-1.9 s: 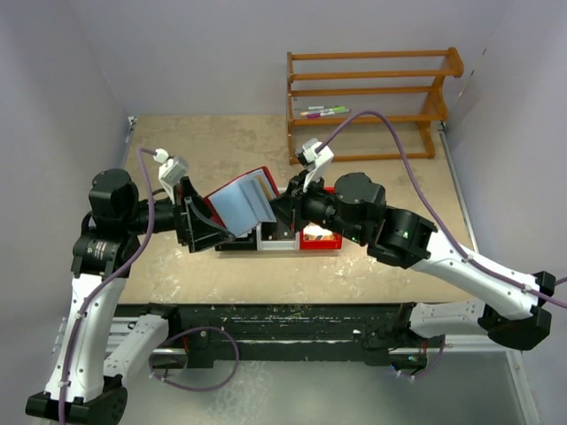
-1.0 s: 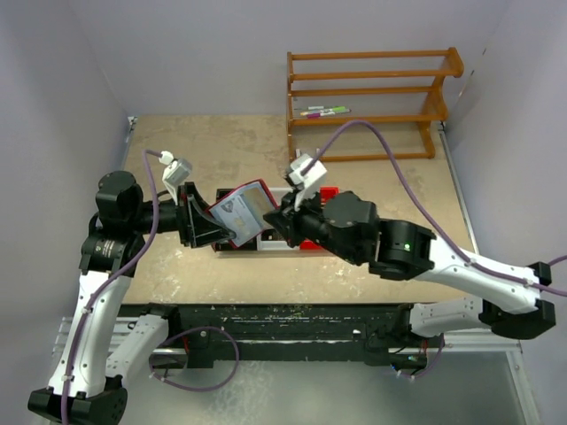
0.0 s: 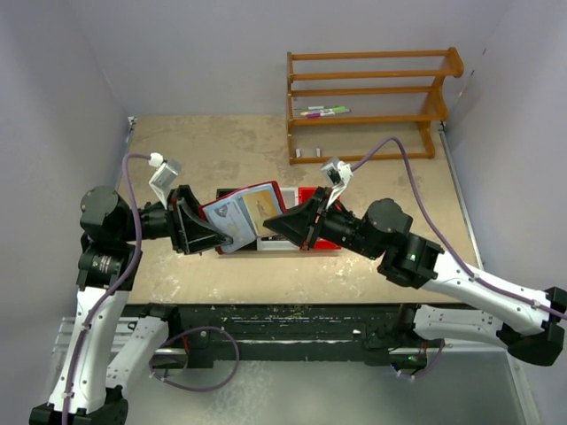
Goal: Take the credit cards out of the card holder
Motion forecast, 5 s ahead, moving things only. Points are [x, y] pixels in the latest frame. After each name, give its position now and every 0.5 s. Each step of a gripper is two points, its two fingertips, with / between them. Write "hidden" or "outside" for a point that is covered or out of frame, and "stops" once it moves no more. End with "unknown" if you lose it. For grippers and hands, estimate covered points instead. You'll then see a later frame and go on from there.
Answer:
robot's left gripper: [233, 228]/[233, 237] [234, 228]/[234, 229] stops
robot's right gripper: [265, 219]/[266, 219] [264, 222]/[264, 221] [281, 199]/[294, 192] [256, 214]/[259, 203] [246, 225]/[246, 217] [240, 227]/[239, 222] [251, 224]/[251, 219] [246, 220]/[246, 217] [242, 219]/[242, 217] [238, 217]/[238, 216] [239, 223]/[240, 221]

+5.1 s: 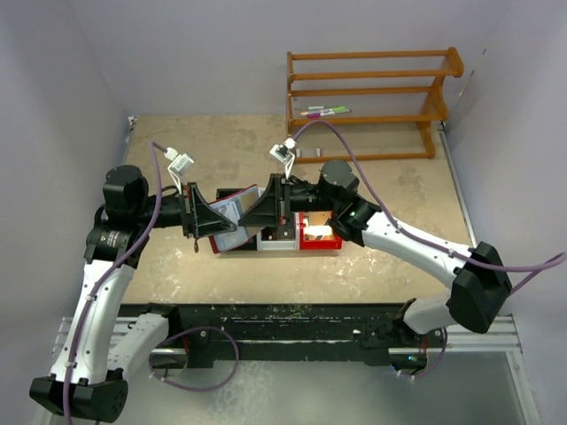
silver card: [230, 223] [234, 227] [241, 227] [243, 227] [248, 225] [251, 219] [271, 211] [304, 204] [313, 208] [289, 195] [244, 195]
gold card: [252, 213] [254, 222] [261, 221] [263, 221] [264, 220] [261, 216] [257, 215] stops
robot's right gripper: [238, 222]/[238, 221] [244, 224]/[244, 224] [252, 224]/[252, 224] [253, 222]/[253, 222] [260, 222]/[260, 222] [257, 221]/[256, 220] [268, 216]/[268, 216] [313, 200]/[313, 200] [322, 218]/[322, 218] [298, 198]/[298, 198] [243, 207]/[243, 207]

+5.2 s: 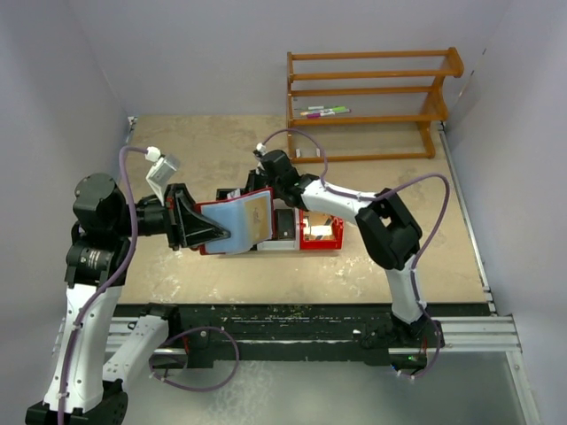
red card holder: [235, 221] [234, 221] [235, 223] [238, 225] [238, 223] [238, 220] [238, 218] [236, 224] [235, 235] [236, 234] [240, 222]
gold card: [257, 219] [256, 219] [256, 222] [258, 226] [258, 223] [258, 219] [258, 215] [250, 218] [247, 226] [246, 224] [246, 210]
robot's left gripper: [230, 229]/[230, 230] [229, 230]/[229, 231] [228, 230]/[228, 231] [229, 229]/[229, 230] [230, 225]/[230, 226] [229, 225]/[229, 226] [230, 224]/[230, 226] [226, 199]/[234, 224] [229, 204]/[236, 228] [237, 223]/[237, 225] [238, 211]/[238, 211]
robot's right gripper: [237, 206]/[237, 206] [233, 202]/[240, 202] [264, 204]/[273, 197] [285, 217]/[275, 203] [292, 225]/[280, 210] [272, 223]/[270, 212] [258, 229]/[257, 227] [256, 217]/[256, 217] [261, 241]/[261, 241] [250, 241]/[250, 240] [263, 225]/[266, 217]

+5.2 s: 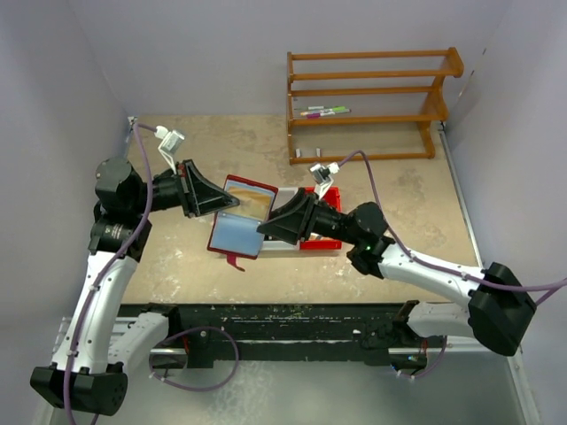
red card holder: [242, 217] [241, 220] [238, 225] [237, 227] [243, 225] [250, 223] [252, 208] [250, 201] [251, 201] [250, 204] [248, 208]
gold card: [246, 204] [246, 206] [242, 211] [236, 213] [237, 214] [239, 215] [238, 203] [238, 198] [240, 197] [239, 200] [239, 204]
robot's left gripper: [238, 198]/[238, 199] [236, 200]/[236, 200] [235, 207]/[236, 208] [234, 208]/[238, 223] [239, 225]/[240, 234] [238, 226]/[238, 227] [235, 199]/[236, 199] [235, 194]/[236, 194] [237, 194]/[238, 194] [235, 193]/[236, 193] [237, 200]/[238, 201]
robot's right gripper: [258, 226]/[257, 220] [258, 218]/[258, 217] [252, 218]/[252, 217] [242, 223]/[242, 223] [250, 237]/[250, 237] [246, 218]/[256, 205] [295, 175]/[306, 166] [252, 202]/[258, 196] [251, 201]/[257, 199] [249, 200]/[250, 200] [250, 210]/[250, 210]

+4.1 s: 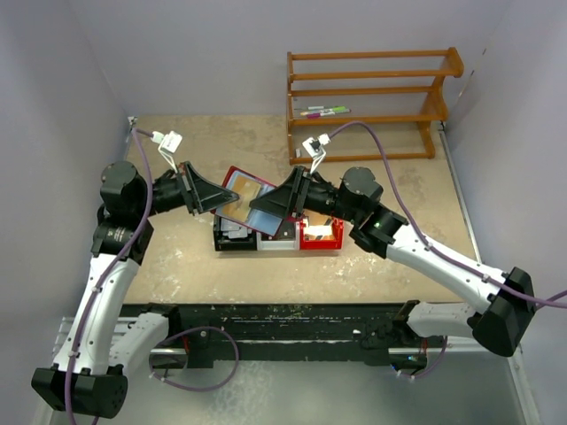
red card holder: [251, 201] [249, 205] [248, 209] [247, 211] [247, 211] [248, 219] [245, 213] [243, 210] [240, 216] stops
gold card: [240, 197] [239, 201] [239, 204] [238, 206] [238, 205] [240, 213] [238, 208] [233, 208] [235, 216] [242, 219] [241, 217]
robot's left gripper: [237, 194]/[237, 194] [235, 193]/[236, 193] [237, 200]/[238, 201] [237, 200]/[237, 201] [236, 200]/[236, 201] [238, 207]/[238, 207] [237, 202]/[237, 202] [235, 204]/[237, 205] [237, 212]/[237, 213] stops
robot's right gripper: [251, 201]/[256, 199] [249, 201]/[249, 200] [250, 210]/[250, 210] [249, 210]/[249, 209] [250, 209]/[250, 209] [260, 213]/[260, 213] [252, 206]/[252, 206] [246, 204]/[246, 204] [251, 210]/[251, 210] [258, 215]/[258, 215] [251, 210]/[251, 210]

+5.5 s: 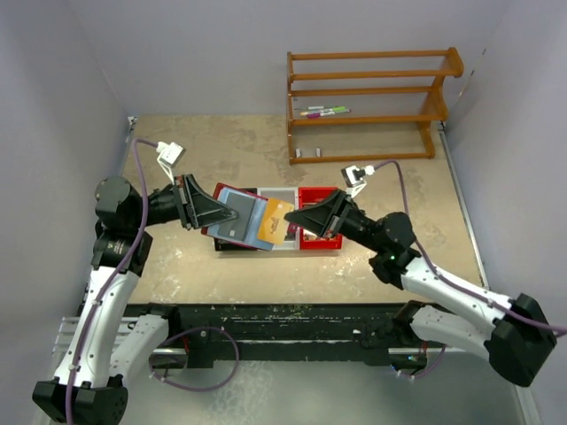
red card holder: [241, 217] [242, 218] [243, 221] [243, 223] [242, 223] [244, 225] [249, 230] stops
gold card: [276, 221] [312, 214] [316, 219] stops
robot's left gripper: [238, 212]/[238, 212] [236, 214]/[236, 215] [235, 217]/[235, 219] [235, 222]/[234, 223] [236, 219]/[236, 221] [236, 219]/[235, 220] [234, 217]/[235, 225] [233, 225]/[233, 229] [231, 216]/[233, 226] [232, 217]/[233, 219] [233, 223]/[233, 223]
robot's right gripper: [286, 214]/[286, 214] [317, 206]/[317, 206] [321, 215]/[321, 215] [315, 196]/[331, 197] [274, 193]/[282, 181] [249, 230]/[248, 225] [252, 222]/[252, 222] [256, 223]/[256, 223] [252, 215]/[253, 215] [251, 217]/[251, 217] [271, 213]/[276, 203]

